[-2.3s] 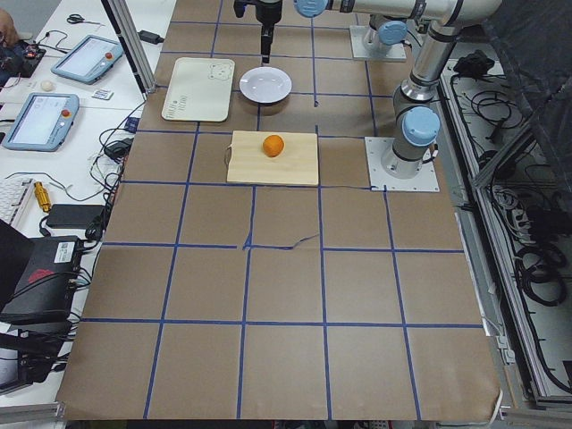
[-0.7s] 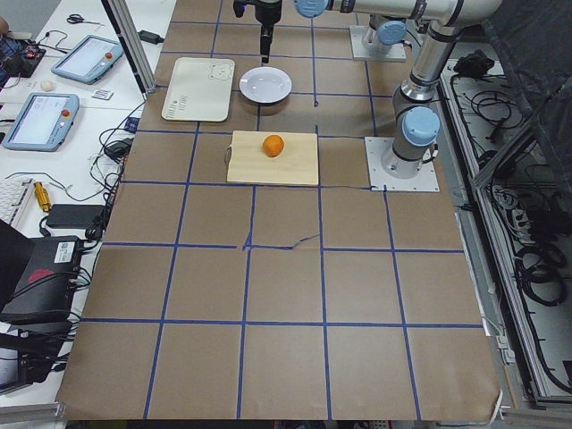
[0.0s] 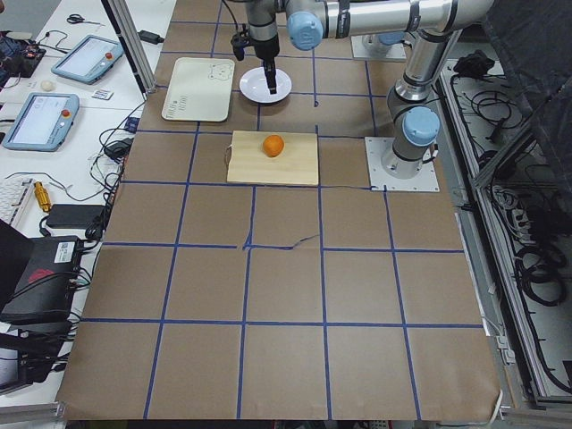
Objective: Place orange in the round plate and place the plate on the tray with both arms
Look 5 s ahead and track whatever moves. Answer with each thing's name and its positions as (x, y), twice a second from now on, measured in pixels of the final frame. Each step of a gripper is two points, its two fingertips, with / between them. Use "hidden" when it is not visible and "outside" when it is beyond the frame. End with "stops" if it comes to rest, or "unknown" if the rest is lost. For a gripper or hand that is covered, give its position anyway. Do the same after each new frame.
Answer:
orange: (273, 146) (273, 146) (273, 146) (272, 145) (267, 124) (261, 97) hidden hidden (268, 85) stops
robot's left gripper: (275, 95)/(273, 77) (278, 137)/(272, 121) (277, 150)/(271, 134) (274, 152)/(269, 137) (265, 139)/(262, 126) (264, 102)/(259, 88) (268, 89)/(265, 75) (270, 94)/(266, 78) (264, 76)/(261, 57) (279, 60)/(278, 42) (283, 60)/(283, 42)
robot's right gripper: outside outside outside outside outside outside outside outside outside (255, 17)/(260, 11) (263, 42)/(267, 42)

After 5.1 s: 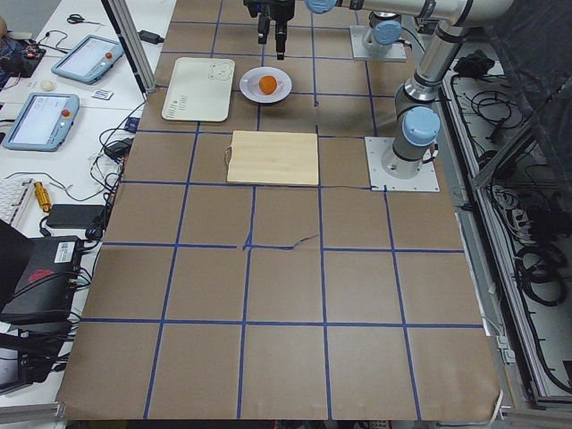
orange: (268, 85) (268, 85) (268, 85) (268, 85) (268, 85) (268, 85) (267, 86) (266, 86) (264, 85) (262, 84) (225, 70)
white round plate: (265, 85) (265, 85) (265, 85) (265, 85) (265, 85) (265, 85) (265, 86) (263, 84) (260, 82) (258, 79) (223, 65)
robot's right gripper: (266, 46)/(270, 47) (273, 51)/(276, 56) (276, 56)/(277, 61) (276, 61)/(278, 66) (276, 66)/(277, 70) (278, 70)/(279, 75) (278, 74)/(279, 77) (277, 75)/(278, 75) (274, 71)/(275, 72) (263, 57)/(264, 58) (235, 41)/(236, 42)

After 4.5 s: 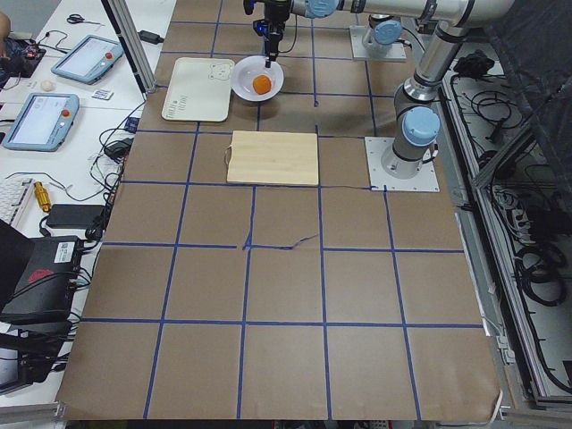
orange: (262, 84) (222, 69) (195, 62) (195, 70) (201, 79) (207, 88) (209, 86) (211, 82) (206, 88) stops
white round plate: (257, 79) (221, 64) (194, 56) (194, 65) (199, 74) (203, 82) stops
robot's left gripper: (273, 62)/(275, 44) (273, 62)/(275, 44) (273, 62)/(275, 44) (273, 62)/(275, 45) (273, 62)/(275, 45) (273, 62)/(275, 45) (273, 62)/(275, 45) (274, 62)/(276, 45) (269, 64)/(271, 47) (240, 77)/(243, 60) (216, 85)/(221, 69)
robot's right gripper: (262, 56)/(263, 57) (232, 41)/(234, 42) (211, 48)/(213, 49) (213, 56)/(214, 57) (218, 66)/(219, 67) (218, 67)/(221, 69) (204, 42)/(214, 50) (213, 16)/(223, 17) outside outside outside

